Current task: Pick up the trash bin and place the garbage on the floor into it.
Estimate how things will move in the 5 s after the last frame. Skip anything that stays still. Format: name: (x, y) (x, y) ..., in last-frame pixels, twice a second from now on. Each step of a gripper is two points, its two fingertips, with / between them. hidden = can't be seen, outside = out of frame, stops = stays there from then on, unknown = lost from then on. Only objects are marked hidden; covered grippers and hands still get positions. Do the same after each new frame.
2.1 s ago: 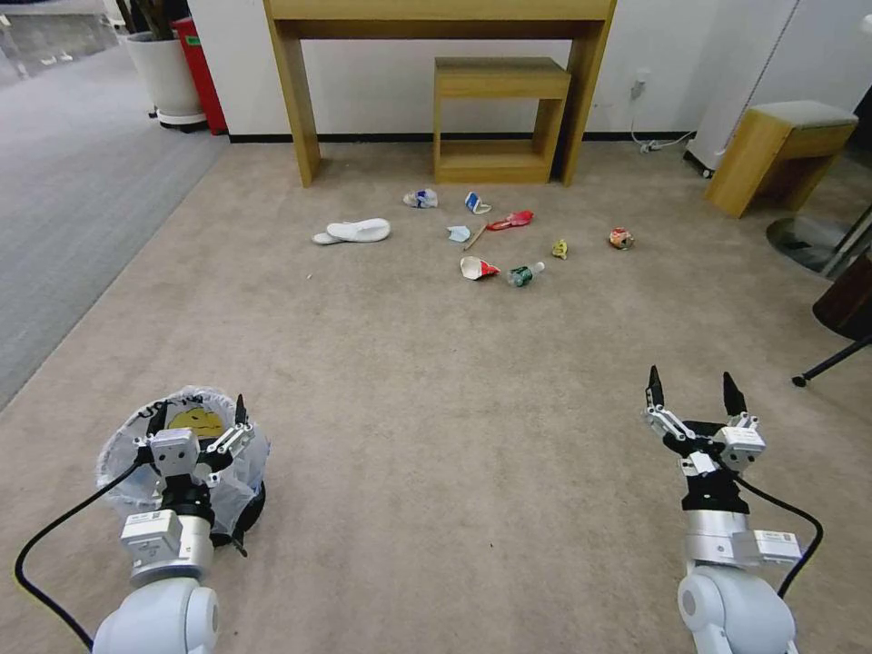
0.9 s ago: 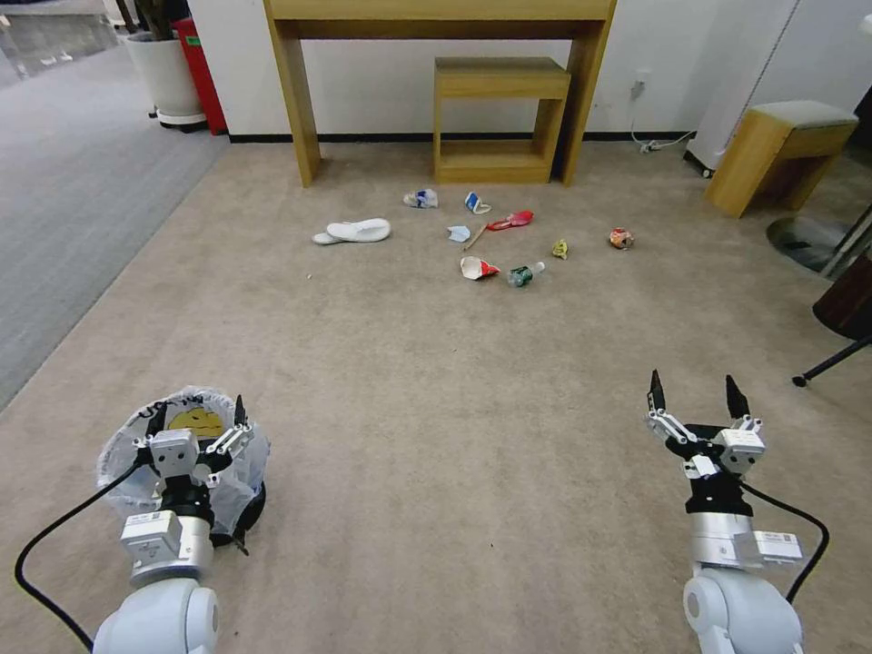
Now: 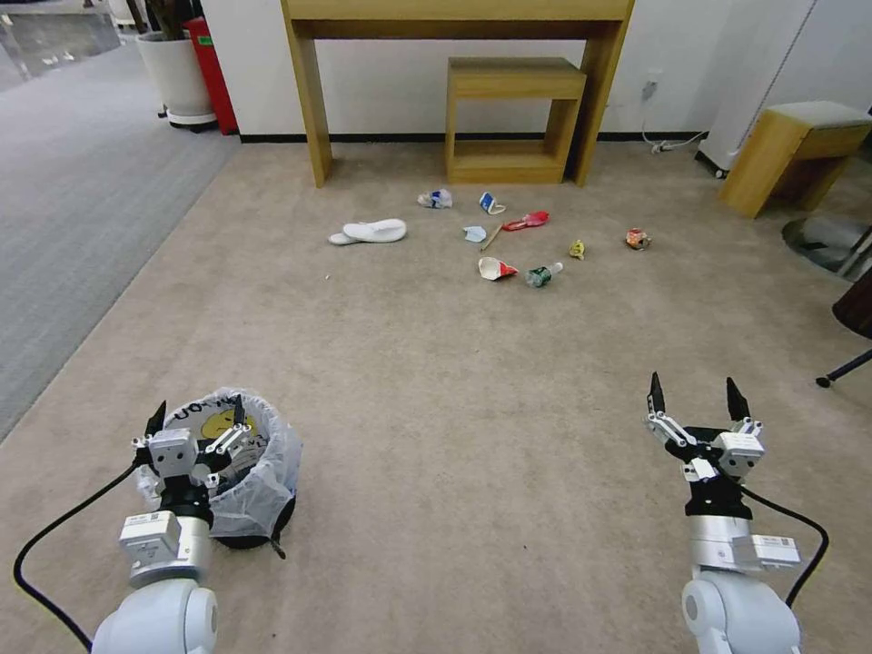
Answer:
trash bin with white bag liner: (222, 467) (255, 467) (277, 467) (299, 467) (310, 469) (306, 485) (302, 500) (299, 513) stops
crushed red and white paper cup: (496, 268) (512, 268) (522, 268) (536, 268) (543, 269) (544, 274) (546, 279) (547, 283) stops
robot's left gripper: (168, 409)/(244, 401) (169, 410)/(244, 402) (169, 411)/(244, 402) (170, 411)/(244, 402) (169, 412)/(243, 403) (169, 413)/(243, 404) (169, 413)/(243, 404) (169, 415)/(243, 406) (164, 436)/(237, 425) (155, 475)/(229, 458) (175, 503)/(245, 486)
robot's right gripper: (730, 383)/(655, 377) (729, 383)/(654, 378) (727, 384)/(653, 379) (727, 384)/(653, 380) (732, 384)/(658, 378) (733, 385)/(659, 380) (735, 385)/(660, 380) (734, 386)/(659, 380) (740, 391)/(666, 384) stops

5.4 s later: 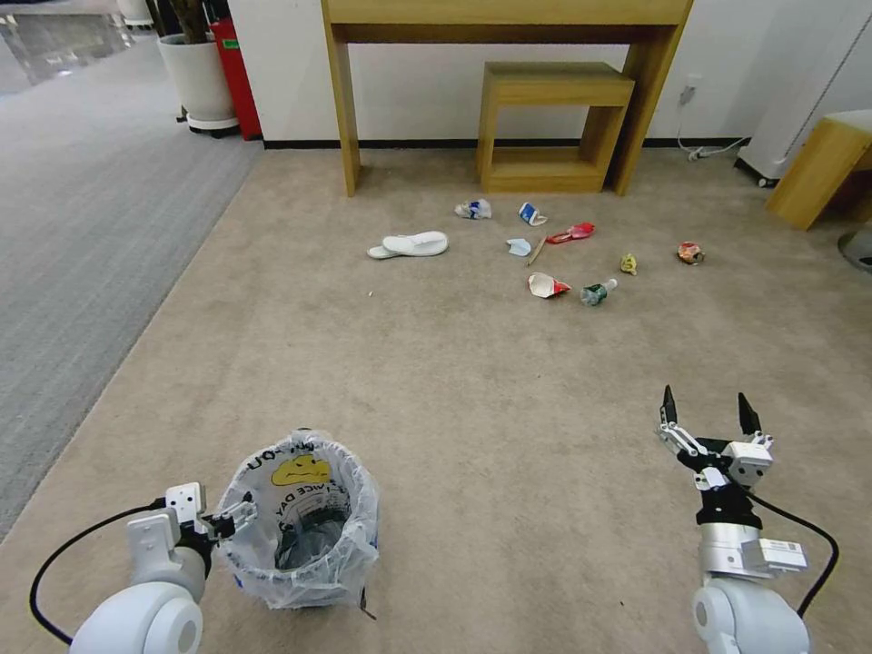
trash bin with white bag liner: (297, 519) (297, 519) (297, 519) (290, 522) (287, 523) (288, 513) (288, 504) (286, 502) (286, 495) (289, 481) (291, 471)
robot's left gripper: (185, 513)/(252, 497) (188, 524)/(252, 508) (185, 528)/(249, 510) (185, 531)/(249, 513) (198, 526)/(241, 514) (217, 516)/(227, 514) (220, 511)/(225, 510) (220, 499)/(223, 498) (220, 486)/(222, 485) (223, 470)/(225, 470) (224, 460)/(226, 459)

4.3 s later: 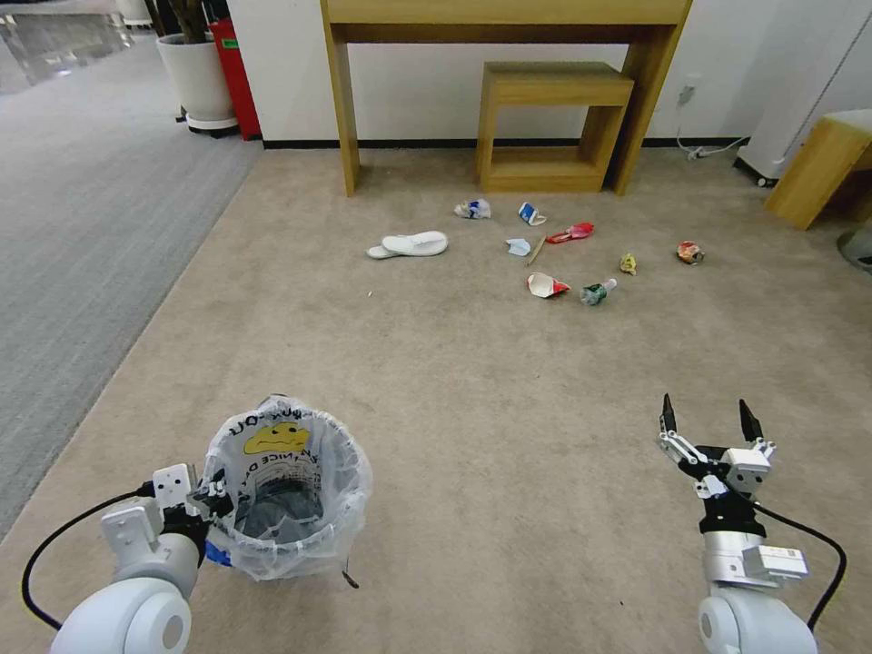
trash bin with white bag liner: (287, 488) (292, 471) (290, 471) (287, 470) stops
crushed red and white paper cup: (548, 286) (548, 286) (548, 286) (548, 286) (550, 292) (553, 301) (557, 308) (560, 317) (563, 327) (566, 337) (571, 351)
robot's left gripper: (220, 476)/(223, 476) (224, 462)/(227, 462) (223, 461)/(225, 460) (220, 461)/(222, 460) stops

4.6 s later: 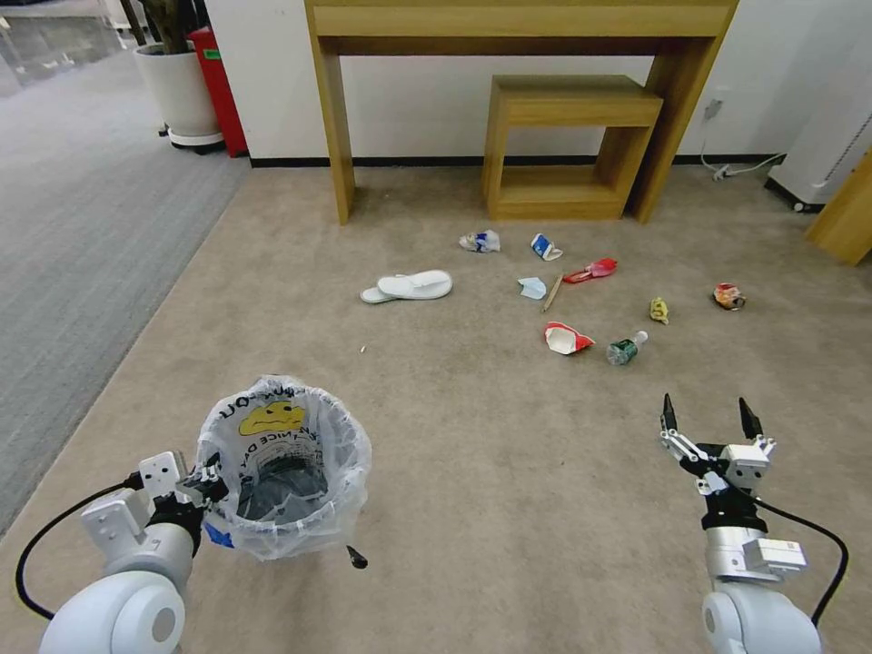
crushed red and white paper cup: (567, 339) (572, 353) (576, 368) (583, 384) (591, 408) (600, 438) (610, 466) (622, 500) (631, 521) stops
robot's right gripper: (742, 403)/(667, 398) (739, 402)/(664, 398) (737, 402)/(663, 398) (737, 400)/(663, 397) (736, 401)/(663, 397) (735, 401)/(662, 397) (736, 402)/(663, 398) (737, 402)/(663, 398) (737, 400)/(663, 397) (727, 401)/(654, 406) (707, 402)/(644, 429)

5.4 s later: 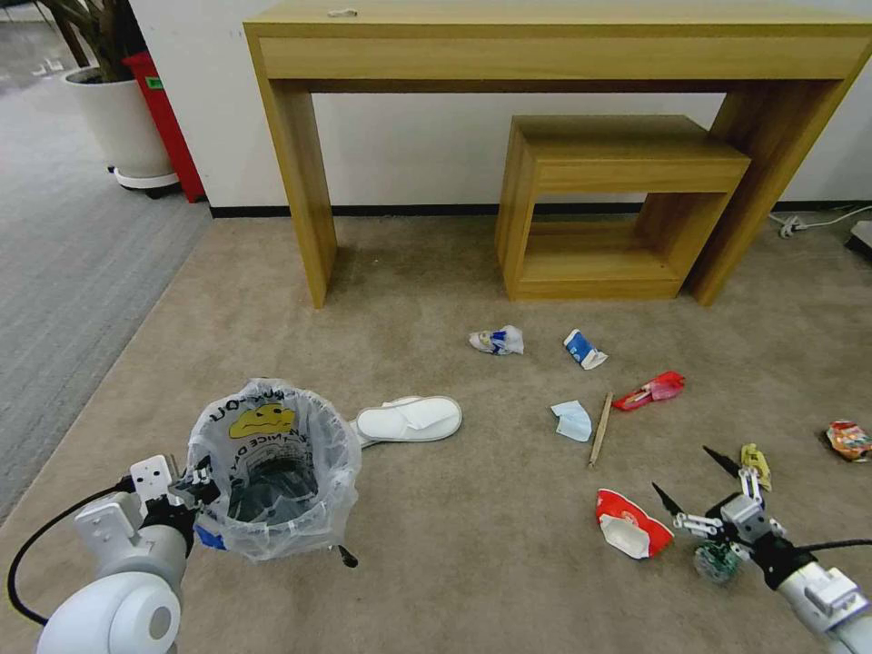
crushed red and white paper cup: (632, 525) (632, 525) (632, 525) (632, 525) (632, 525) (632, 525) (631, 525) (628, 525) (618, 505) (576, 465) (521, 423)
robot's right gripper: (705, 445)/(653, 481) (696, 502)/(651, 537) (702, 509)/(658, 543) (698, 511)/(657, 545) (684, 524)/(647, 558) (662, 531)/(627, 564) (639, 524)/(610, 552) (619, 524)/(606, 536) (612, 520)/(612, 520) (572, 463)/(572, 463) (520, 442)/(520, 443)

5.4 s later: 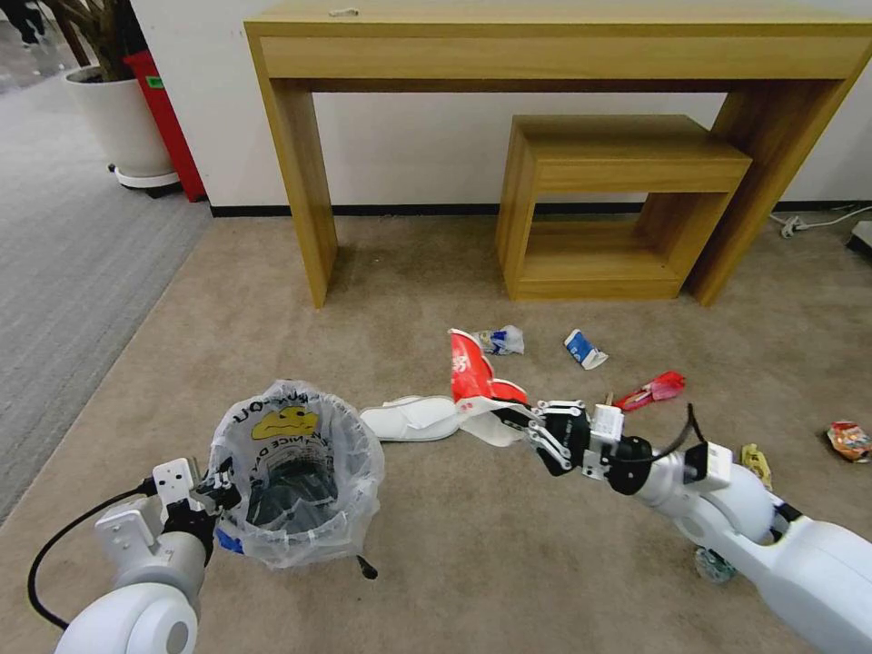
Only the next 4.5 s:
crushed red and white paper cup: (485, 392) (409, 397) (340, 420) (314, 439) (289, 446) (275, 455) (291, 448) (307, 441) (304, 473) (304, 493)
robot's right gripper: (488, 405)/(488, 405) (419, 401)/(419, 401) (343, 433)/(343, 434) (319, 451)/(319, 451) (280, 457)/(280, 458) (283, 456)/(277, 479) (303, 438)/(285, 505) (315, 441)/(300, 513) (325, 448)/(314, 521) (327, 430)/(313, 501)

